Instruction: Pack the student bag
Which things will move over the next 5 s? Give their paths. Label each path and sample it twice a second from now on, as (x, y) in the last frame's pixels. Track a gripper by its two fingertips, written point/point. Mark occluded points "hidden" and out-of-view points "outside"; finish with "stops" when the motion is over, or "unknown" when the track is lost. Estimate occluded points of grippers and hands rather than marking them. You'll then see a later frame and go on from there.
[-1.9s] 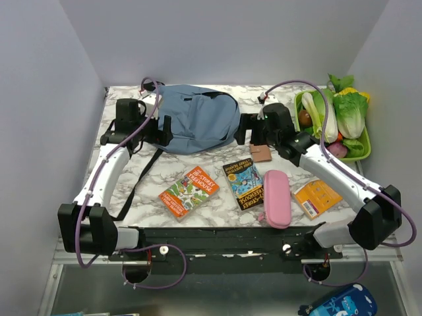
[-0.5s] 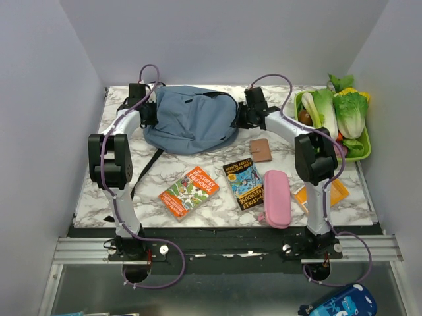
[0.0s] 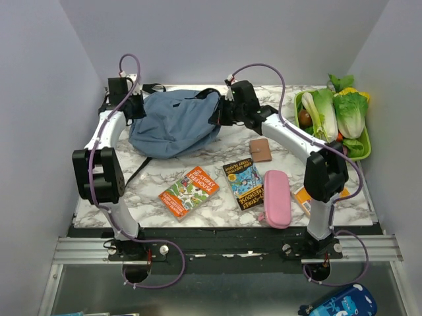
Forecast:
blue backpack: (174, 124) (173, 158) (172, 172) (172, 172) (172, 172) (173, 173) (174, 174) (174, 174) (175, 174) (176, 173) (178, 170)
robot's left gripper: (144, 113)/(144, 113) (143, 131)/(151, 132) (163, 135)/(173, 144) (167, 145)/(171, 151) (169, 146)/(171, 149) (170, 150)/(170, 151) (168, 145)/(168, 145) (169, 155)/(169, 155) (170, 155)/(170, 155) (171, 156)/(171, 156) (164, 169)/(164, 169)
robot's right gripper: (210, 121)/(210, 121) (216, 178)/(221, 177) (214, 165)/(228, 161) (213, 143)/(226, 140) (207, 147)/(220, 145) (202, 148)/(215, 147) (186, 144)/(199, 144) (177, 145)/(190, 148) (177, 146)/(187, 149) (183, 148)/(183, 148) (197, 144)/(197, 144)

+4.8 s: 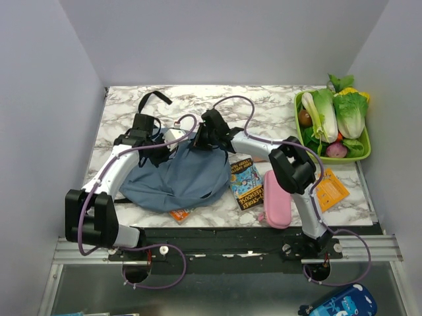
robot's left gripper: (168, 159)/(168, 159) (161, 176)/(161, 176) (152, 148)/(158, 154) (147, 143)/(155, 147) (162, 141)/(169, 146) (175, 159)/(182, 164) (180, 162)/(187, 168) (176, 159)/(183, 166) (172, 158)/(180, 164) (174, 161)/(174, 161) (167, 153)/(167, 153)
robot's right gripper: (191, 146)/(191, 146) (198, 141)/(201, 142) (185, 134)/(197, 136) (182, 151)/(193, 150) (189, 155)/(201, 154) (203, 147)/(215, 150) (194, 146)/(206, 149) (186, 157)/(199, 159) (192, 161)/(201, 162) (194, 163)/(202, 163) (196, 163)/(203, 164)

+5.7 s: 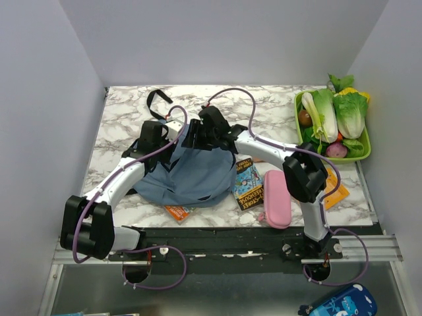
brown wallet: (260, 150) (260, 150) (260, 150) (260, 150) (260, 150) (260, 150) (260, 150) (260, 150) (260, 150) (259, 150) (251, 151)
robot's left gripper: (172, 153)/(172, 153) (170, 149)/(170, 149) (175, 142)/(175, 142) (179, 149)/(189, 156) (172, 144)/(185, 153) (174, 150)/(186, 159) (171, 149)/(176, 153) (172, 148)/(172, 148) stops
robot's right gripper: (182, 146)/(194, 148) (193, 160)/(201, 161) (190, 159)/(202, 160) (194, 160)/(208, 161) (195, 161)/(209, 163) (197, 161)/(209, 162) (197, 160)/(210, 162) (200, 159)/(212, 161) (258, 135)/(271, 143) (258, 144)/(271, 152) (256, 151)/(256, 151)

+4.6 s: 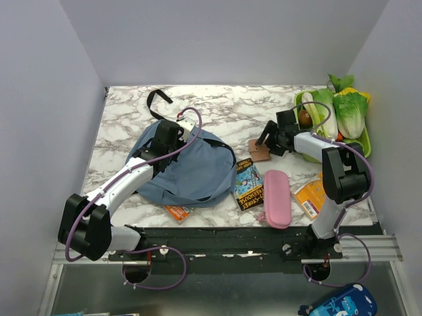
brown wallet: (259, 150) (249, 151) (251, 140) (214, 144) (194, 153) (189, 161) (185, 165) (179, 160) stops
robot's left gripper: (173, 148)/(173, 148) (174, 148)/(174, 148) (174, 148)/(174, 148) (174, 148)/(174, 148) (174, 147)/(174, 147) (173, 149)/(173, 149) (176, 150)/(176, 150) (178, 151)/(178, 151) (181, 154)/(181, 154) (179, 157)/(179, 157) (179, 158)/(179, 158)
robot's right gripper: (256, 144)/(268, 152) (255, 151)/(255, 151) (259, 140)/(259, 140) (222, 139)/(222, 139) (199, 149)/(199, 149) (193, 158)/(193, 158) (190, 160)/(190, 160) (181, 154)/(181, 154) (176, 149)/(180, 152) (186, 150)/(195, 154) (193, 157)/(193, 157)

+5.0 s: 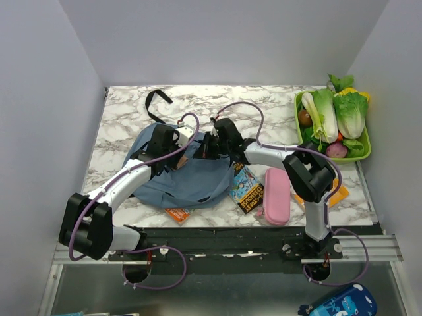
robot's left gripper: (179, 158)/(179, 158) (179, 157)/(179, 157) (179, 156)/(179, 156) (178, 155)/(178, 155) (175, 151)/(179, 154) (165, 153)/(169, 161) (162, 168)/(163, 176) (164, 164)/(165, 174) (165, 170)/(165, 170) (164, 167)/(164, 167) (175, 153)/(175, 153)
robot's right gripper: (194, 157)/(194, 157) (182, 157)/(182, 157) (174, 158)/(175, 158) (173, 158)/(173, 158) (174, 157)/(180, 162) (187, 152)/(195, 156) (188, 160)/(196, 162) (189, 161)/(196, 163) (189, 160)/(196, 162) (199, 165)/(206, 165) (199, 160)/(210, 157)

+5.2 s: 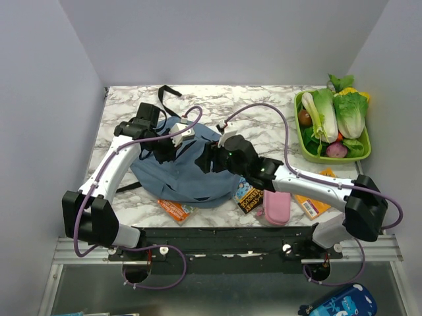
blue backpack: (185, 165) (185, 165) (185, 164) (185, 160) (180, 160) (175, 165) (177, 164) (178, 165) (179, 167) (180, 170) (181, 172)
orange Treehouse book: (189, 195) (189, 195) (189, 195) (189, 195) (189, 197) (190, 199) (190, 199) (190, 200) (191, 200) (192, 203) (193, 205)
robot's left gripper: (176, 159)/(176, 159) (176, 157)/(176, 157) (176, 157)/(176, 157) (173, 150)/(173, 150) (172, 157)/(172, 157) (183, 158)/(183, 158) (181, 160)/(181, 160) (179, 161)/(179, 161) (175, 156)/(175, 156) (168, 139)/(168, 139) (156, 129)/(170, 137)
robot's right gripper: (197, 160)/(209, 156) (209, 190)/(219, 178) (195, 202)/(199, 188) (205, 192)/(205, 192) (224, 162)/(227, 158) (198, 162)/(209, 152) (184, 174)/(193, 164) (188, 170)/(188, 170) (188, 174)/(188, 174) (192, 182)/(192, 182) (193, 174)/(201, 166)

